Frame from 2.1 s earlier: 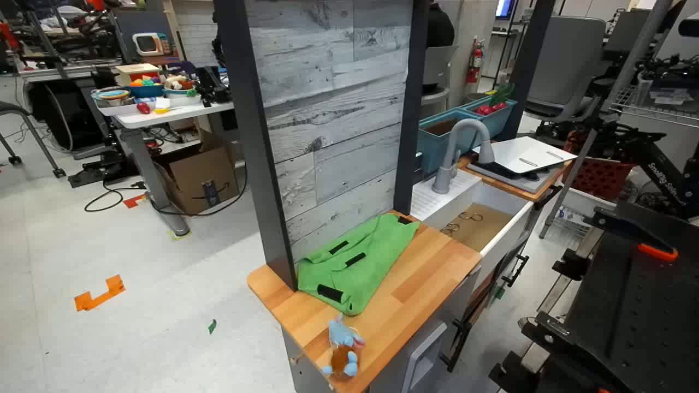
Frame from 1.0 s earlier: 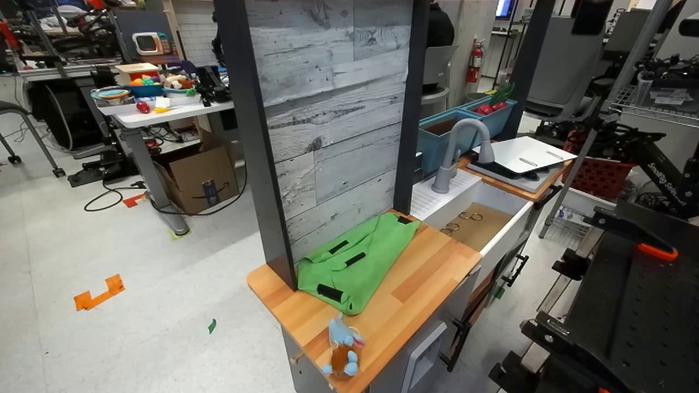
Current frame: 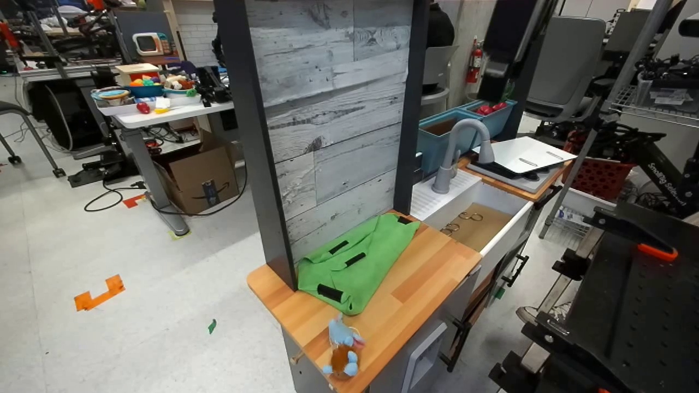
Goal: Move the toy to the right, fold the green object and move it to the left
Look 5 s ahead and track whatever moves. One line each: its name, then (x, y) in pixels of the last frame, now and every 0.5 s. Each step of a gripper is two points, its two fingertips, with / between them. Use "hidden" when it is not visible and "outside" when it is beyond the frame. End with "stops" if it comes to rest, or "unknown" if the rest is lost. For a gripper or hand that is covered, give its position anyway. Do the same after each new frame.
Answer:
blue and brown plush toy: (343, 348) (343, 348) (343, 348) (342, 353) (340, 360) (339, 358) (374, 310) (437, 242) (469, 221) (473, 232) (455, 242)
gripper: (505, 80)/(486, 103) (444, 208)/(412, 241) (408, 286)/(368, 327) (373, 305)/(328, 342) (341, 324)/(315, 344) (323, 336)/(320, 338) (345, 297)/(343, 299) (422, 219)/(421, 220) (460, 198)/(458, 200) (458, 220)/(457, 222) (440, 231)/(439, 233)

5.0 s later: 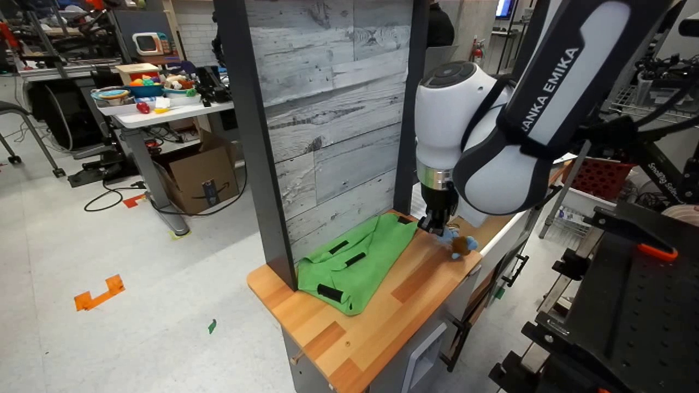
gripper: (440, 231)/(439, 233) (434, 219)/(423, 232) (438, 199)/(414, 222) (435, 207)/(410, 228) (436, 214)/(410, 233) (423, 223)/(409, 232) (419, 225)/(417, 226) (402, 206)/(400, 207) (376, 192)/(373, 194) (355, 238)/(353, 240) (383, 286)/(381, 289)

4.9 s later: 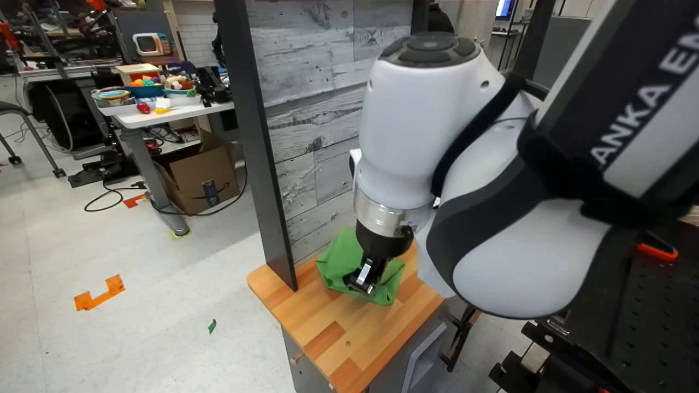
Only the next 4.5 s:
green cloth with black strips: (359, 269) (360, 272) (360, 273) (360, 273) (360, 273) (358, 275) (357, 281) (362, 306) (372, 322) (380, 325)
gripper: (373, 277)/(371, 280) (396, 282)/(388, 299) (384, 215)/(358, 247) (389, 221)/(360, 250) (389, 251)/(358, 278) (389, 261)/(357, 286) (389, 271)/(357, 298) (394, 297)/(363, 329) (407, 313)/(378, 352) (414, 283)/(384, 319)

